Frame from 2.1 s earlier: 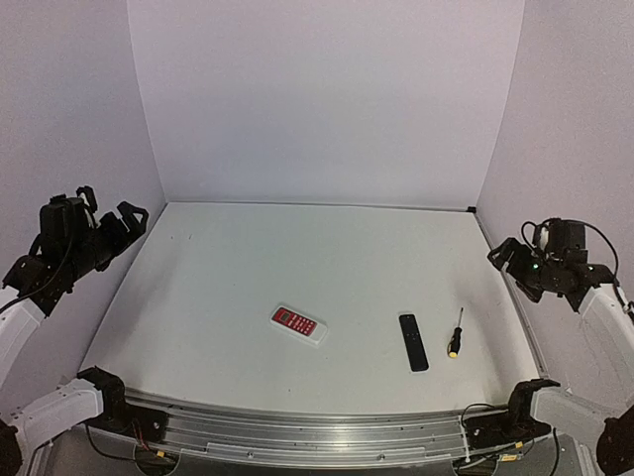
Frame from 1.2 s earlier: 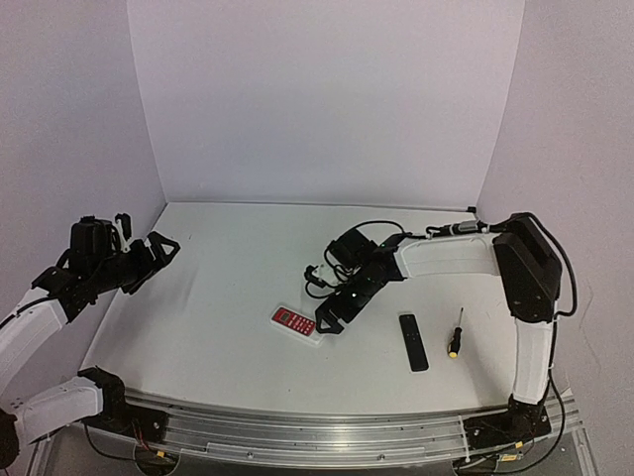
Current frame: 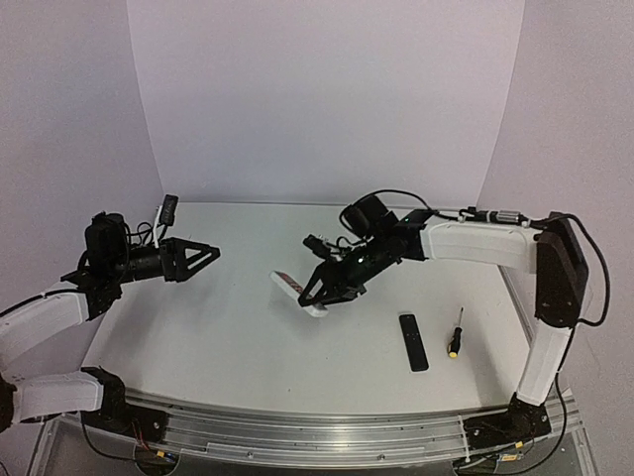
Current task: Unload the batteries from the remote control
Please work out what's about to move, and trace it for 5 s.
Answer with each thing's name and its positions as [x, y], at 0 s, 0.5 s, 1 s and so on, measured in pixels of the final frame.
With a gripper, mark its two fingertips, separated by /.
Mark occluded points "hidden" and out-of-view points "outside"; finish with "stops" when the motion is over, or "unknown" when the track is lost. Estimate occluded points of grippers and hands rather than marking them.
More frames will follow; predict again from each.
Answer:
white remote control with red keypad: [298, 294] [295, 284] [289, 285] [287, 285] [287, 285] [286, 285] [287, 285] [287, 291] [286, 299] [285, 299] [289, 321]
small white battery cover: hidden hidden [314, 299] [316, 293] [316, 282] [317, 281] [320, 282] [322, 289] [324, 299] [332, 305] [362, 324]
small black battery: hidden hidden hidden hidden hidden hidden hidden hidden hidden [314, 297] [316, 322]
robot's left gripper: [209, 248]/[218, 253] [271, 255]/[254, 295] [274, 277]/[262, 296] [274, 281]/[270, 287] [268, 296]/[268, 296] [269, 297]/[269, 296] [269, 295]/[269, 295] [269, 302]/[269, 301] [268, 308]/[269, 307] [269, 306]/[271, 305] [275, 327]/[278, 326]
robot's right gripper: [303, 304]/[312, 305] [306, 293]/[311, 306] [301, 284]/[306, 301] [300, 268]/[309, 296] [323, 283]/[342, 289] [309, 281]/[322, 283] [315, 280]/[318, 280] [316, 287]/[320, 287] [317, 296]/[325, 298] [325, 303]/[326, 303] [358, 323]/[359, 323]

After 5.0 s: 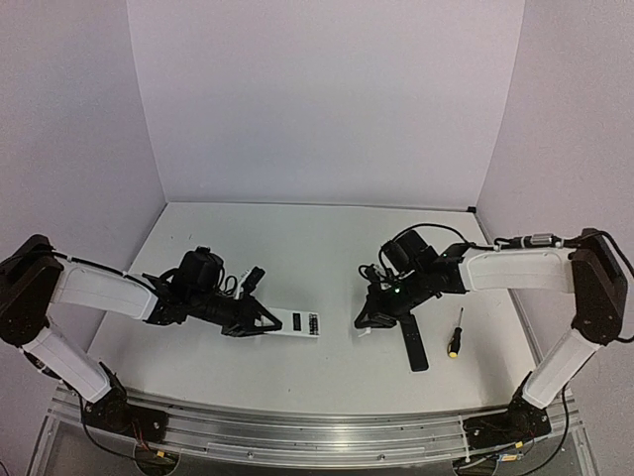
small white battery cover: [364, 325] [365, 342] stops
black and yellow screwdriver: [456, 336] [456, 336] [456, 336] [456, 336] [456, 336] [456, 336] [456, 336] [455, 335] [446, 325] [417, 335] [387, 346]
small black battery: [316, 324] [318, 334] [312, 338] [308, 340] [306, 342] [293, 351] stops
robot's left gripper: [276, 327]/[279, 326] [279, 331]/[282, 329] [255, 327]/[277, 317] [238, 324]/[268, 312] [254, 339]/[282, 322] [277, 321]/[304, 304] [284, 318]/[310, 302] [257, 308]/[288, 292] [259, 295]/[288, 281] [314, 317]/[328, 305] [329, 323]/[338, 312]
robot's right gripper: [357, 325]/[359, 325] [361, 342]/[364, 343] [369, 333]/[387, 341] [389, 315]/[419, 325] [417, 314]/[448, 322] [437, 320]/[469, 329] [445, 333]/[474, 341] [447, 336]/[457, 340] [438, 325]/[443, 325] [392, 343]/[393, 342] [384, 353]/[385, 351]

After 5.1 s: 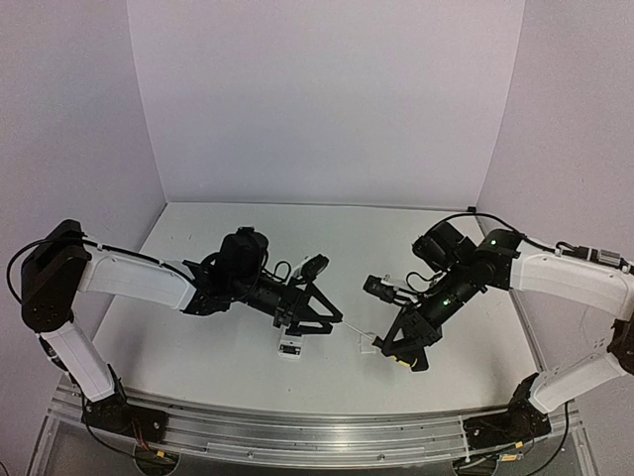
black and yellow screwdriver: [383, 347] [382, 351] [377, 351] [361, 324] [347, 300] [343, 296] [341, 294] [343, 304] [356, 322] [358, 335] [348, 340]
robot's left gripper: [331, 328]/[339, 318] [339, 333]/[344, 326] [344, 331]/[344, 331] [311, 312]/[312, 312] [307, 298]/[307, 298] [299, 293]/[299, 293] [298, 293]/[298, 293] [289, 300]/[296, 300] [255, 321]/[286, 312] [258, 325]/[295, 319] [272, 342]/[301, 336]
robot's right gripper: [384, 352]/[385, 349] [384, 356]/[384, 352] [380, 358]/[385, 341] [370, 324]/[391, 318] [347, 291]/[352, 302] [348, 287]/[348, 299] [347, 291]/[347, 297] [346, 293]/[347, 295] [368, 324]/[371, 325] [362, 333]/[365, 334] [348, 339]/[352, 339]

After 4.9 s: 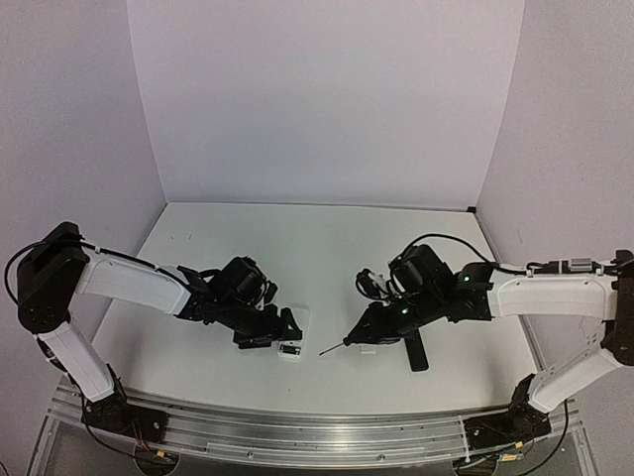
black and yellow screwdriver: [350, 340] [341, 340] [341, 340] [341, 339] [338, 337] [336, 334] stops
small black battery: [289, 352] [289, 352] [289, 352] [292, 352] [299, 352] stops
robot's left gripper: [270, 342]/[300, 336] [274, 345]/[299, 338] [275, 342]/[297, 336] [279, 338]/[297, 334] [287, 341]/[301, 338] stops
robot's right gripper: [351, 338]/[355, 338] [344, 337]/[348, 336] [343, 338]/[346, 337] [341, 339]/[345, 337] [341, 337]/[345, 336] [336, 330]/[339, 328] [336, 338]/[340, 336] [335, 335]/[339, 334] [333, 335]/[337, 334] stops

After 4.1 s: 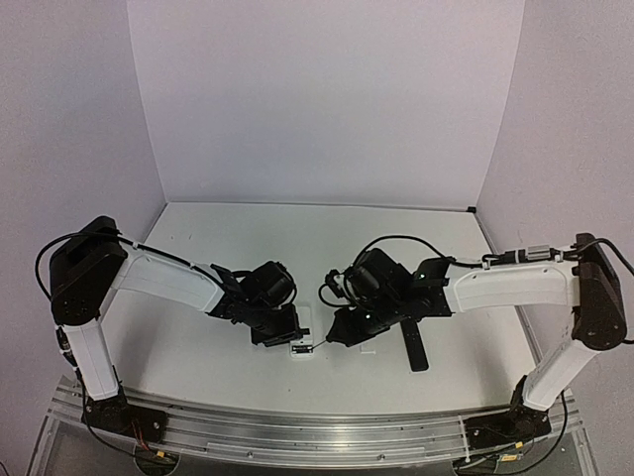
black and yellow screwdriver: [333, 336] [333, 335] [333, 335] [333, 335] [336, 336] [338, 338] [322, 330] [317, 326] [350, 335] [378, 334] [395, 334]
robot's left gripper: [289, 341]/[301, 338] [289, 341]/[301, 338] [289, 341]/[300, 338] [289, 342]/[300, 338] [288, 340]/[298, 337] [288, 339]/[297, 336] [287, 337]/[296, 334] [288, 337]/[297, 334] [288, 337]/[308, 331] [278, 327]/[318, 325] [285, 324]/[316, 327]
robot's right gripper: [333, 336]/[337, 334] [330, 335]/[334, 333] [328, 335]/[332, 333] [334, 335]/[338, 335] [337, 336]/[341, 336] [336, 336]/[339, 337] [321, 327]/[324, 328] [316, 324]/[318, 325] [358, 333]/[362, 333] [383, 334]/[387, 333] [397, 334]/[400, 333]

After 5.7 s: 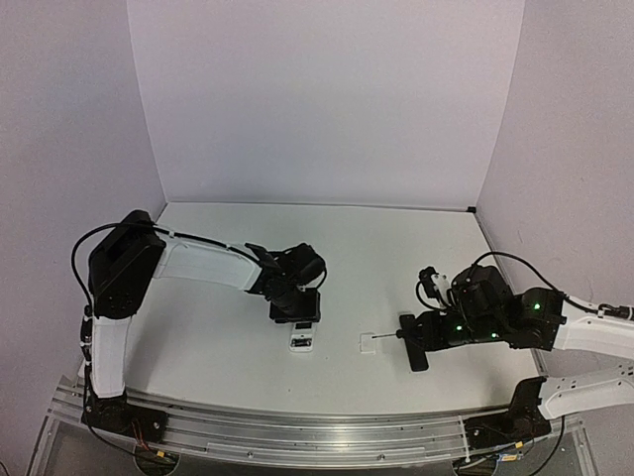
white remote control with red keypad: [304, 325] [302, 295] [292, 285] [292, 298] [286, 308] [281, 317] [280, 325] [284, 326] stops
black and yellow screwdriver: [404, 333] [406, 335] [407, 332] [408, 332] [410, 335] [411, 337] [411, 337] [410, 337] [406, 336] [371, 324] [338, 312]
small black battery: [301, 344] [298, 315] [284, 313] [259, 348] [247, 355] [239, 360] stops
robot's left gripper: [294, 318]/[316, 317] [300, 287]/[314, 279] [293, 272]/[296, 261] [295, 287]/[298, 274] [296, 268]/[315, 258] [263, 317]/[285, 311] [252, 337]/[292, 326] [285, 341]/[323, 330] [300, 337]/[337, 327] [243, 309]/[280, 297] [243, 331]/[270, 325]
robot's right gripper: [404, 333]/[408, 332] [406, 335]/[410, 334] [408, 332]/[412, 331] [410, 330]/[414, 330] [410, 334]/[414, 334] [410, 336]/[414, 336] [410, 337]/[414, 336] [410, 336]/[414, 335] [410, 337]/[414, 336] [369, 318]/[374, 318] [335, 310]/[339, 309]

